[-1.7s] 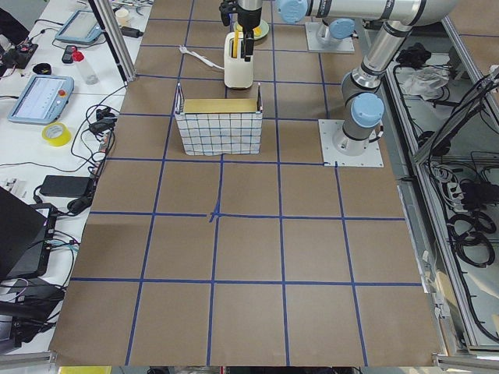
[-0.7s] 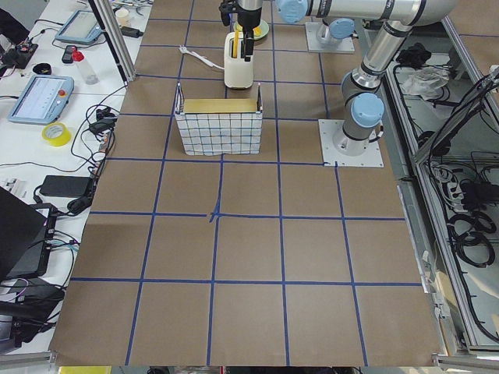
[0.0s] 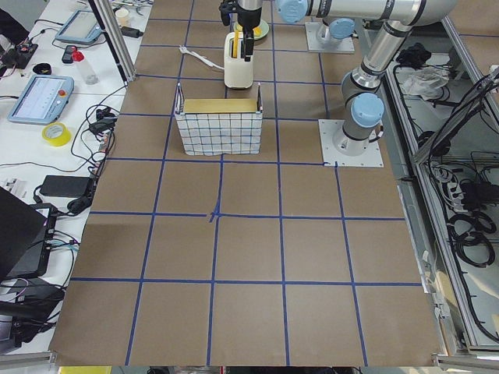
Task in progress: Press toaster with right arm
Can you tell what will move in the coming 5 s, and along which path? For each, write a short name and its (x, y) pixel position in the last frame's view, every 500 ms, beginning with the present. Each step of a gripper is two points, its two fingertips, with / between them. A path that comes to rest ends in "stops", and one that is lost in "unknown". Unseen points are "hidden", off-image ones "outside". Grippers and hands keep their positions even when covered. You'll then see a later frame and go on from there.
robot's right gripper: outside outside outside outside outside outside outside outside outside (239, 12)/(239, 12) (239, 22)/(239, 22)

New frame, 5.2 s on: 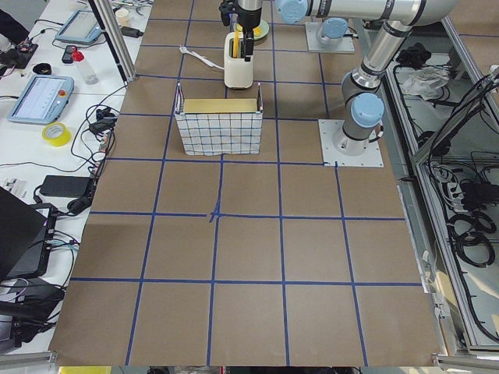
robot's right gripper: (239, 25)/(239, 25) (240, 29)/(240, 29) (241, 31)/(241, 31) (241, 33)/(241, 33) (241, 35)/(241, 35) (241, 36)/(241, 36) stops

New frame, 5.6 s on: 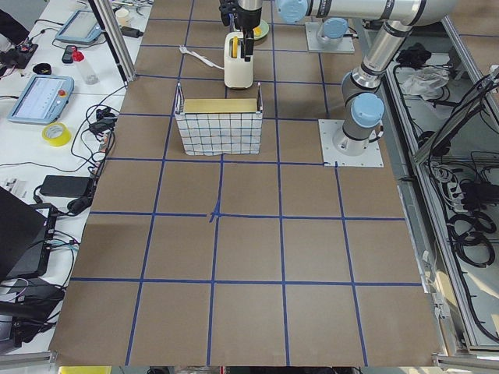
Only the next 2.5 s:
robot's right gripper: (239, 38)/(239, 38) (238, 29)/(241, 27) (242, 11)/(248, 5) outside outside outside

